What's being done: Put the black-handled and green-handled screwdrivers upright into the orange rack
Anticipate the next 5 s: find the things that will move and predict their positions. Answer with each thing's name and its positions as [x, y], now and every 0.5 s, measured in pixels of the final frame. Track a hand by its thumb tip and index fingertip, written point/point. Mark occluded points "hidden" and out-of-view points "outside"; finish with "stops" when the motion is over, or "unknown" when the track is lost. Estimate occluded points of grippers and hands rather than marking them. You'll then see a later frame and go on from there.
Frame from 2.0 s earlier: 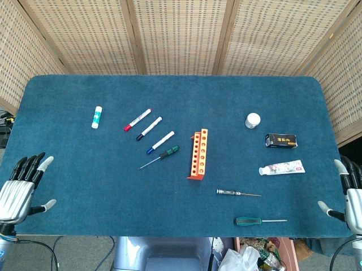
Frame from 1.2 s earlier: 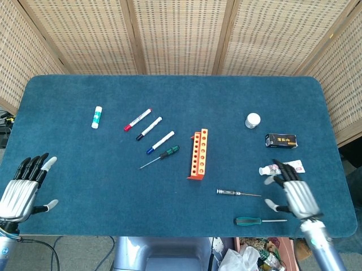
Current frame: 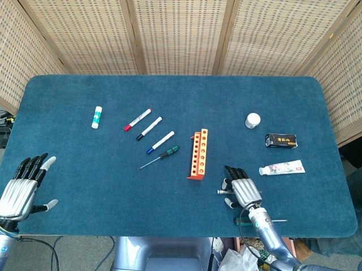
black-handled screwdriver with silver cap: [236, 192] [236, 190] [236, 193] [234, 187] [231, 173] [219, 161] [206, 154] [202, 155] [201, 155] [201, 156] [203, 160]
right robot hand: [225, 199]/[223, 188] [226, 196]/[225, 188] [225, 196]/[225, 190] [223, 189]/[224, 182] [223, 174]/[225, 166] [214, 161]/[217, 153] [203, 154]/[206, 145] [199, 156]/[203, 146] [198, 156]/[202, 146] [199, 157]/[202, 148] [201, 161]/[204, 151]

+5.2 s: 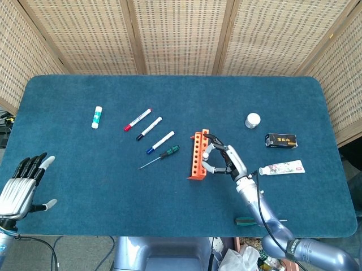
black-handled screwdriver with silver cap: [205, 161] [208, 164] [209, 161] [211, 161] [209, 164] [206, 167] [203, 169] [201, 168] [198, 169] [198, 169] hidden
right robot hand: [203, 163]/[206, 152] [206, 165]/[210, 156] [208, 163]/[212, 154] [210, 159]/[214, 154] [208, 164]/[212, 159] [204, 168]/[208, 162] [201, 171]/[204, 163] [200, 170]/[202, 157] [202, 168]/[202, 144] [205, 172]/[192, 150] [198, 176]/[178, 164]

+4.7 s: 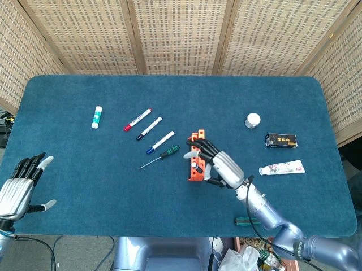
right robot hand: [206, 176]/[185, 156] [192, 177]/[174, 169] [196, 173]/[181, 168] [200, 172]/[189, 167] [205, 171]/[198, 168] [208, 172]/[201, 170] [225, 182]/[208, 151] [257, 217]/[244, 184] [257, 228]/[248, 206] [256, 228]/[250, 210] [255, 226]/[251, 212]

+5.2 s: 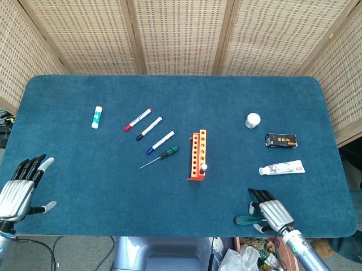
large green-handled screwdriver: [256, 220] [253, 218] [255, 191] [250, 154] [235, 128] [215, 123] [200, 128] [199, 129] [204, 129] stops
right robot hand: [255, 225]/[251, 213] [249, 222]/[247, 213] [251, 196]/[251, 185] [247, 159]/[252, 146] [232, 133]/[241, 119] [213, 128]/[221, 114] [198, 133]/[205, 119] [197, 135]/[204, 121] [203, 135]/[209, 122] stops

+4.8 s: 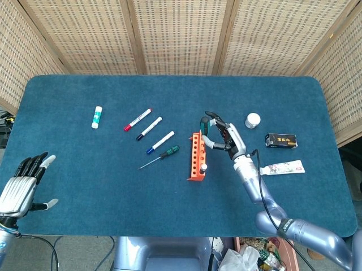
large green-handled screwdriver: [204, 130] [204, 131] [205, 132] [207, 138] [207, 147] [205, 150] [204, 152] [204, 151] [207, 152] stops
right robot hand: [203, 136]/[210, 123] [202, 136]/[209, 123] [203, 138]/[210, 125] [205, 143]/[212, 130] [205, 152]/[212, 138] [204, 154]/[208, 140] [203, 157]/[207, 142] [204, 155]/[207, 141] [203, 160]/[202, 142] [212, 158]/[212, 125] [218, 156]/[219, 115]

